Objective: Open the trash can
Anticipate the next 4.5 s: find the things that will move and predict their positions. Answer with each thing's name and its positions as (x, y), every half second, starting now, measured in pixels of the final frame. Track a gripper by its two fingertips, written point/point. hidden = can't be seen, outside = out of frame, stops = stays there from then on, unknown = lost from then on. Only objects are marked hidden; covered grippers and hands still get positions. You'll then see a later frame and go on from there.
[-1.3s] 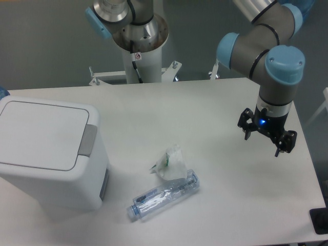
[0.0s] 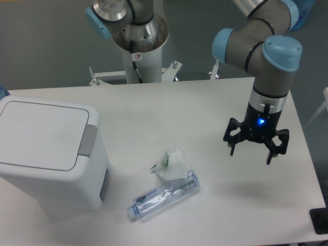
white trash can lid: (41, 135) (41, 135) (41, 135) (41, 135) (41, 135) (41, 135) (34, 130) (25, 124) (13, 120) (5, 118)
gripper: (269, 160)/(235, 153) (237, 167)/(200, 160) (185, 159)/(147, 141) (151, 154)/(115, 136) (132, 156)/(97, 136) (123, 156)/(89, 137) (125, 160)/(91, 142) (125, 161)/(91, 143) (125, 160)/(91, 141) (145, 170)/(108, 152)

